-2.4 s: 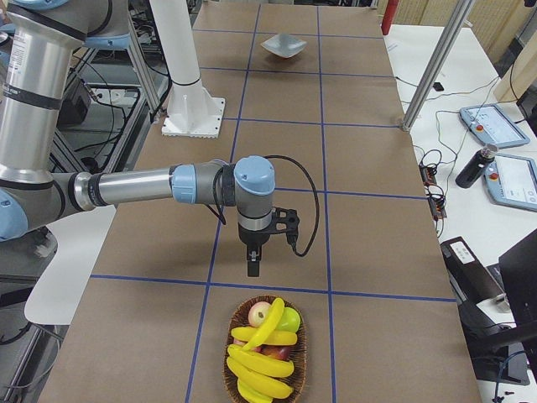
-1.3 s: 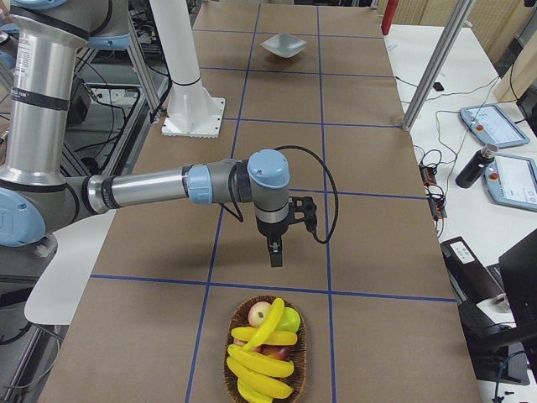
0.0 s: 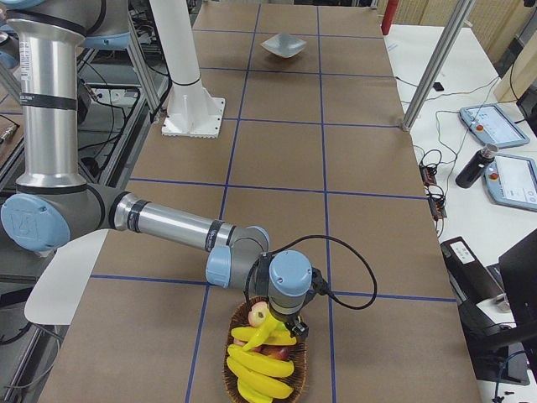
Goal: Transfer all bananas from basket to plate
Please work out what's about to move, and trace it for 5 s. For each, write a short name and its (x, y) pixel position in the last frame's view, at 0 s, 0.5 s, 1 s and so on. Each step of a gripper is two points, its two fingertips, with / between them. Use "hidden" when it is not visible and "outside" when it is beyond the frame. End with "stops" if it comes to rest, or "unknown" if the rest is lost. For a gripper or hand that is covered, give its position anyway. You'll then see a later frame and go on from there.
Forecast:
yellow banana: (268, 325) (268, 325) (270, 318) (273, 310) (279, 298) (289, 280) (307, 242) (322, 198) (333, 140) (333, 99) (327, 68)
robot's left gripper: outside outside outside outside outside outside outside outside (323, 1)/(319, 4) (321, 26)/(319, 25) (322, 37)/(331, 33)
robot's right gripper: (271, 307)/(293, 333) (263, 312)/(282, 338) (263, 318)/(275, 333) (274, 308)/(284, 320) (282, 292)/(291, 303) (297, 274)/(303, 286) (315, 231)/(319, 243) (329, 175)/(331, 186) (337, 124)/(337, 133) (332, 90)/(332, 99) (322, 64)/(322, 73)

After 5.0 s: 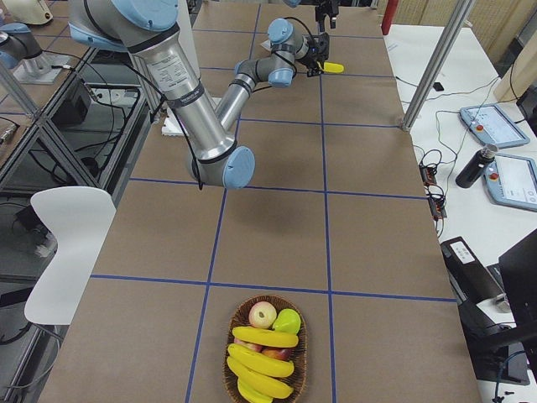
yellow banana: (327, 67) (323, 59) (319, 52) (316, 49) (314, 48) (311, 45) (308, 41) (304, 39) (300, 38) (295, 37) (292, 39)
robot's left gripper: (322, 37)/(331, 33) (328, 45)/(343, 39) (319, 55)/(334, 50) (315, 60)/(326, 57) (319, 60)/(325, 58) (323, 55)/(329, 53) (316, 52)/(320, 51) (304, 46)/(306, 47) (295, 45)/(295, 47) stops
robot's right gripper: (322, 64)/(322, 73) (314, 50)/(314, 59) (312, 45)/(312, 54) (312, 45)/(312, 55) (310, 43)/(310, 57) (308, 44)/(308, 66) (317, 77)/(317, 98) (325, 112)/(326, 132) (325, 151)/(330, 171) (321, 198)/(329, 221) (315, 235)/(325, 261)

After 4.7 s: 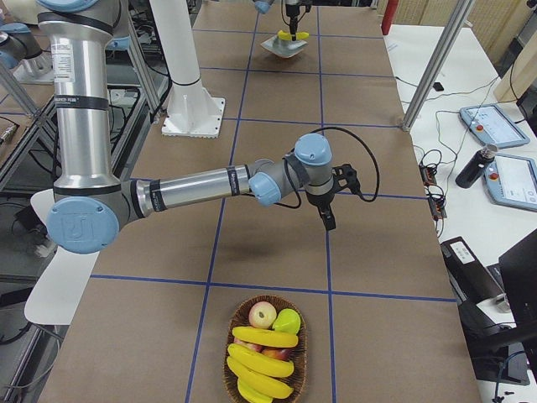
yellow banana: (264, 337) (264, 337) (264, 337) (264, 337) (264, 337) (264, 337) (264, 337) (266, 335) (272, 331) (293, 314) (310, 261)
robot's left gripper: (295, 46)/(294, 49) (298, 41)/(294, 46) (299, 39)/(295, 44) (299, 38)/(295, 43) (299, 38)/(295, 42) (299, 37)/(295, 42) (299, 37)/(295, 42) (300, 38)/(296, 42) (300, 38)/(296, 42) (300, 38)/(296, 42) (305, 39)/(301, 43)
robot's right gripper: (318, 215)/(328, 239) (313, 254)/(324, 282) (296, 296)/(307, 326) (279, 315)/(287, 346) (276, 325)/(282, 352) (276, 325)/(282, 351) (275, 325)/(282, 349) (275, 330)/(280, 345) (284, 323)/(290, 338) (305, 310)/(311, 324) (327, 258)/(329, 272)

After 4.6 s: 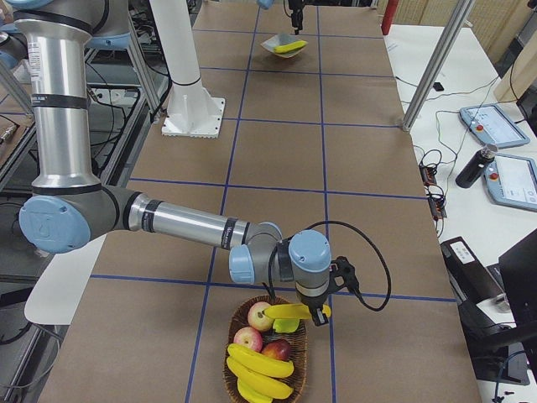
yellow banana: (297, 311) (313, 250) (329, 188) (333, 142) (324, 113) (315, 84) (310, 66) (309, 62) (307, 56) (304, 48) (302, 40)
robot's left gripper: (300, 38)/(296, 42) (306, 40)/(302, 43) (312, 46)/(306, 47) (310, 53)/(304, 50) (299, 60)/(293, 55) (295, 62)/(290, 57) (295, 62)/(289, 56) (293, 63)/(288, 58) (293, 63)/(290, 61) (295, 58)/(293, 57) (298, 47)/(298, 47)
robot's right gripper: (311, 304)/(316, 318) (328, 246)/(330, 260) (341, 176)/(340, 187) (341, 118)/(339, 127) (328, 84)/(326, 93) (316, 68)/(315, 78) (310, 61)/(308, 70) (308, 56)/(307, 66) (310, 51)/(307, 69) (317, 58)/(313, 80) (326, 89)/(320, 108)

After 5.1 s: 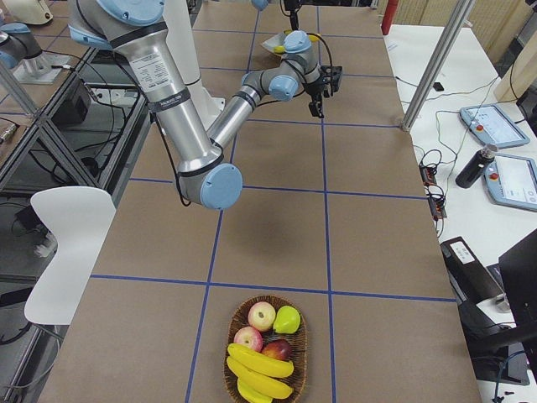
yellow banana: (301, 38) (296, 40) (291, 42) stops
robot's left gripper: (297, 44)/(296, 45) (287, 37)/(286, 40) stops
robot's right gripper: (327, 98)/(322, 117) (329, 136)/(329, 155) (328, 166)/(332, 186) (323, 199)/(330, 222) (311, 263)/(321, 291) (278, 322)/(287, 355) (258, 338)/(263, 373) (254, 345)/(259, 376) (255, 345)/(258, 378) (257, 344)/(258, 376) (257, 346)/(259, 371)

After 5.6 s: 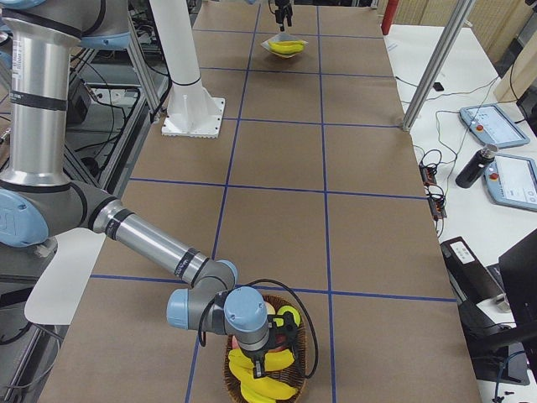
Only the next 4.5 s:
curved yellow banana: (262, 360) (264, 359) (266, 358) (265, 358) (269, 355) (278, 347) (287, 339) (314, 299) (329, 238) (337, 178)
robot's left gripper: (289, 35)/(282, 39) (289, 35)/(282, 39) (289, 35)/(283, 39) (290, 35)/(283, 39) (290, 35)/(283, 39) (290, 35)/(283, 40) (290, 35)/(283, 40) (290, 36)/(283, 41) (293, 38)/(287, 41) (306, 43)/(302, 43)
robot's right gripper: (261, 351)/(262, 364) (268, 355)/(268, 357) (275, 346)/(277, 359) (267, 338)/(273, 369) (262, 344)/(268, 370) (267, 352)/(271, 365) (283, 341)/(287, 353) (313, 306)/(318, 317) (328, 233)/(330, 243) (339, 160)/(339, 169)

